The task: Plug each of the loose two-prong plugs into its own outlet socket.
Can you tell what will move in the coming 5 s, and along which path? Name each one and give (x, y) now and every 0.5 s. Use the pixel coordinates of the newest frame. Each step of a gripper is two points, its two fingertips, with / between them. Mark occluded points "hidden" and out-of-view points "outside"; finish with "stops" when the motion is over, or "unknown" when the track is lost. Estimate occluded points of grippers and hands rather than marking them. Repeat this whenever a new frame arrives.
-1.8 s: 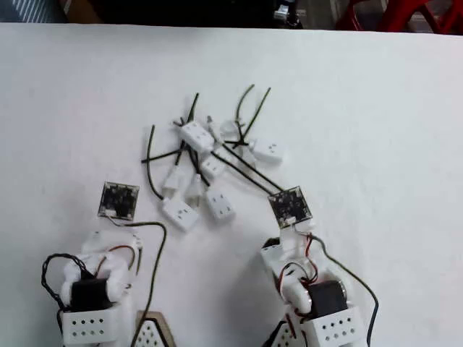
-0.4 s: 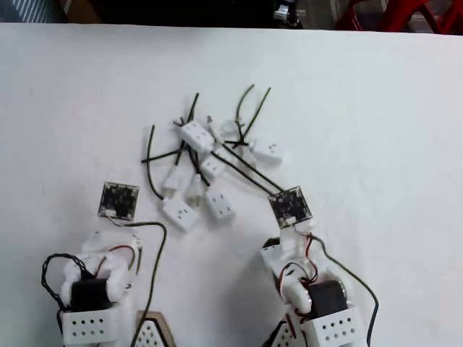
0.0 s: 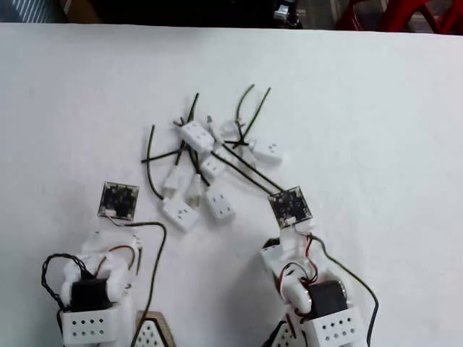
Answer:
right gripper: (271, 239)/(279, 237) (292, 220)/(300, 217) (284, 207)/(318, 192) (249, 185)/(278, 169) (213, 163)/(237, 147) (219, 157)/(240, 142) (223, 150)/(244, 137) (230, 148)/(250, 136) (235, 144)/(255, 133) (230, 142)/(252, 129) (216, 142)/(235, 129)

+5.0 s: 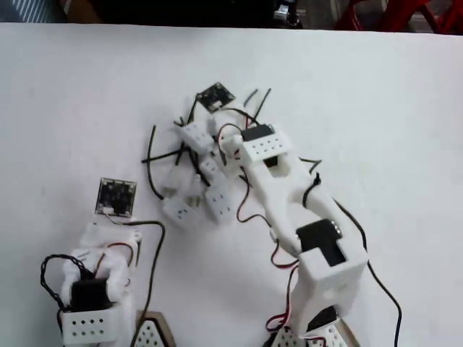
white two-prong plug with black cord: (215, 128) hidden hidden hidden (288, 200) (291, 204) (292, 206) (306, 222) (315, 232) stops
right gripper: (216, 142)/(235, 129) (216, 137)/(230, 127) (241, 140)/(255, 132) (269, 145)/(285, 139) (297, 150)/(315, 145) (280, 160)/(302, 153) (276, 183)/(299, 174) (302, 209)/(325, 203) (315, 223)/(336, 216) (309, 230)/(326, 217) (305, 236)/(319, 219)

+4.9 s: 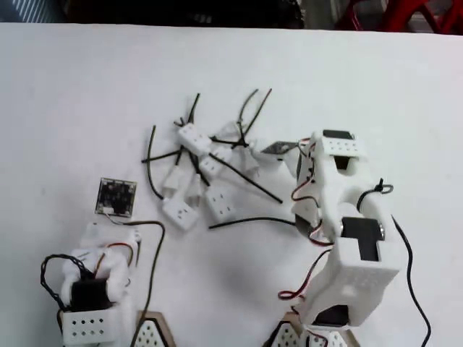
white two-prong plug with black cord: (315, 232) (316, 233) (321, 223) (327, 197) (322, 193) (313, 202) (324, 197) (268, 200) (212, 203) (202, 202) (203, 201)
left gripper: (116, 228)/(123, 228) (116, 228)/(123, 228) (116, 228)/(123, 228) (116, 228)/(123, 228) (116, 228)/(123, 228) (116, 228)/(123, 228) (116, 228)/(123, 228) (127, 200)/(142, 201) (137, 173)/(162, 174) (153, 171)/(180, 178) (171, 175)/(198, 189)
right gripper: (304, 236)/(318, 218) (308, 237)/(320, 223) (315, 228)/(326, 216) (321, 201)/(334, 192) (317, 198)/(331, 189) (309, 211)/(322, 199) (318, 203)/(331, 192) (261, 207)/(275, 197) (204, 211)/(219, 202) (195, 209)/(209, 202) (197, 206)/(211, 201)

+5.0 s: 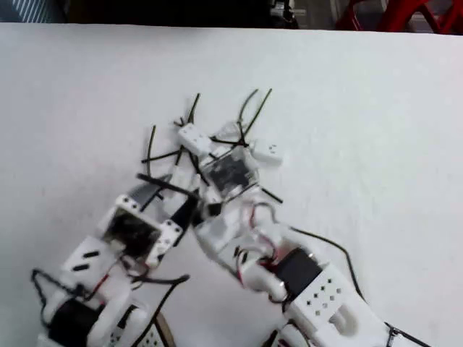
white two-prong plug with black cord: (203, 201) (253, 173) (287, 154) (299, 152) (310, 150) (310, 150) (310, 150) (304, 151) (287, 157) (284, 160) (282, 161)
white two-prong plug with black cord: (229, 131) (229, 131) (229, 131) hidden hidden hidden (243, 128) stops
white two-prong plug with black cord: (250, 163) (250, 163) (250, 163) (250, 163) (250, 163) hidden hidden (263, 155) stops
white outlet socket with black cord: (195, 140) (195, 140) (195, 140) (195, 140) (195, 140) (205, 140) (215, 141) (219, 141) stops
white outlet socket with black cord: (215, 163) (215, 163) (215, 163) hidden hidden hidden hidden (245, 157) stops
white outlet socket with black cord: (267, 151) (267, 151) (267, 151) (267, 151) (267, 151) (273, 150) (278, 148) stops
white outlet socket with black cord: hidden hidden (219, 205) (219, 205) (219, 205) hidden hidden (188, 227) (190, 228) (187, 227) (183, 225)
left gripper: (171, 175)/(198, 189) (166, 189)/(196, 200) (171, 198)/(202, 208) (188, 202)/(221, 212) (206, 206)/(239, 215) (200, 202)/(225, 218) (195, 197)/(211, 220) (179, 203)/(197, 227) (165, 199)/(187, 220) (153, 191)/(175, 211) (139, 184)/(158, 205)
right gripper: (197, 206)/(211, 201) (244, 171)/(260, 172) (277, 149)/(293, 154) (289, 145)/(305, 151) (301, 141)/(317, 148) (301, 141)/(317, 148) (301, 141)/(317, 148) (295, 143)/(310, 150) (279, 151)/(294, 155) (276, 153)/(291, 157) (273, 154)/(289, 158)

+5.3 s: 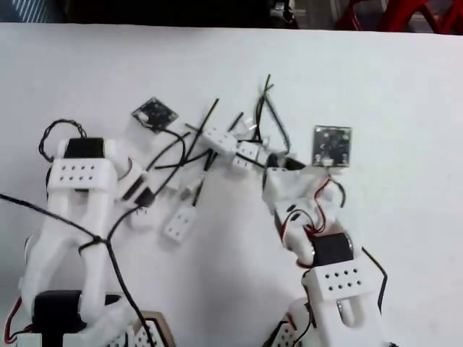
white two-prong plug with black cord: (281, 161) (235, 191) (190, 220) (175, 229) (175, 227) (176, 226) (176, 226) (176, 226) hidden hidden hidden
left gripper: (130, 181)/(148, 202) (104, 204)/(127, 216) (78, 227)/(106, 230) (74, 231)/(103, 232) stops
right gripper: (272, 154)/(288, 158) (225, 187)/(240, 187) (178, 221)/(193, 215) (164, 234)/(178, 225) (165, 231)/(180, 223) (166, 230)/(180, 222) (165, 229)/(179, 222) (167, 232)/(181, 223) (172, 237)/(184, 227) stops

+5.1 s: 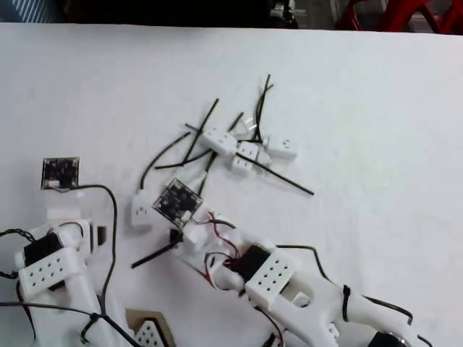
right gripper: (172, 233)/(185, 223) (175, 236)/(188, 226) (173, 236)/(186, 226) (172, 236)/(185, 225) (169, 235)/(182, 224) (169, 236)/(182, 225) (171, 237)/(183, 225) (170, 233)/(182, 222) (167, 203)/(181, 193) (219, 167)/(234, 160) (271, 131)/(286, 127)

